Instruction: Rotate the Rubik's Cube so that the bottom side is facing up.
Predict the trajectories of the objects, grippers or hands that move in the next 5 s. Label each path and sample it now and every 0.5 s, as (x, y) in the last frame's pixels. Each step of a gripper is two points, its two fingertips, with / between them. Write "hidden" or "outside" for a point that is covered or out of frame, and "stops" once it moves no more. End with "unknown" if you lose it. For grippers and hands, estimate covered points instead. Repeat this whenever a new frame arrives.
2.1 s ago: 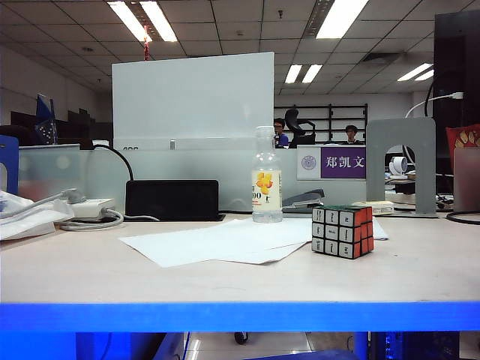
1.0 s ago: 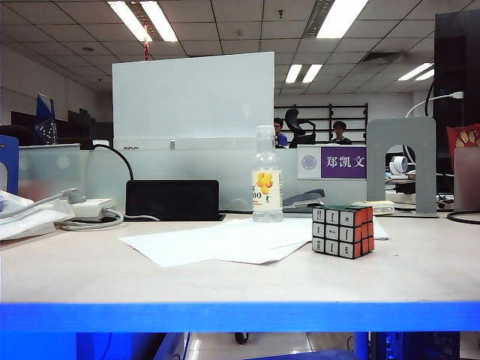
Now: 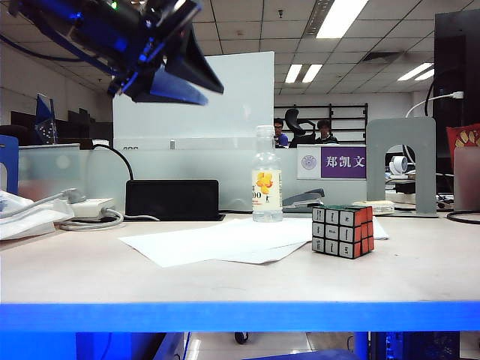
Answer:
Rubik's Cube: (343, 232) (343, 232) (343, 232) (343, 232) (343, 232) (346, 232) (344, 231) (348, 217) (353, 195) (359, 216) (353, 230)
robot's left gripper: (211, 101)/(226, 90) (264, 172)/(289, 162) (321, 180)/(360, 172) (322, 203)/(361, 202) (324, 202)/(363, 202) (339, 225)/(381, 224) (335, 237)/(376, 239) (344, 240)/(380, 217) (350, 218)/(375, 181) (361, 243)/(388, 192) (352, 258)/(384, 195)

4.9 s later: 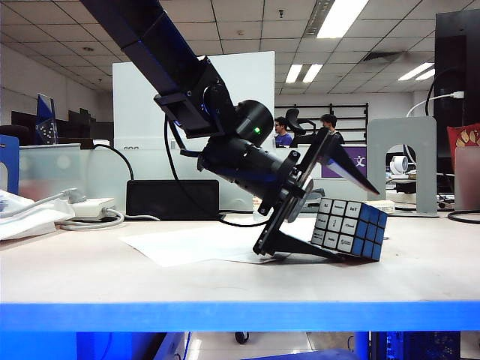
Rubik's Cube: (349, 230) (368, 228) (373, 231) (373, 231) (373, 231) (379, 228) (400, 217) (416, 198) (397, 217) (414, 225) (387, 230)
robot's left gripper: (348, 264)/(385, 195) (367, 224)/(387, 155) (367, 183)/(393, 119) (315, 182)/(362, 157) (345, 212)/(401, 201) (352, 227)/(410, 217) (376, 226)/(415, 210) (397, 208)/(426, 170) (370, 233)/(394, 192) (401, 244)/(422, 197) (349, 254)/(377, 200)

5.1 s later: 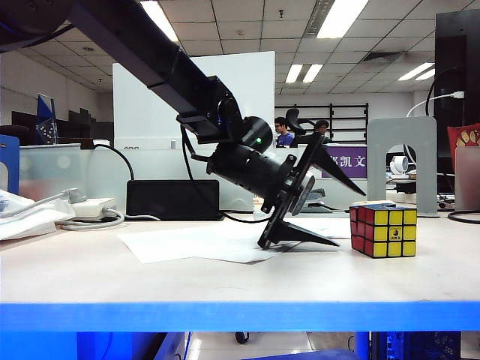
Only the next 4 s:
robot's left gripper: (344, 254)/(372, 201) (338, 251)/(370, 204) (342, 136)/(365, 107) (295, 25)/(298, 24) outside outside outside outside outside

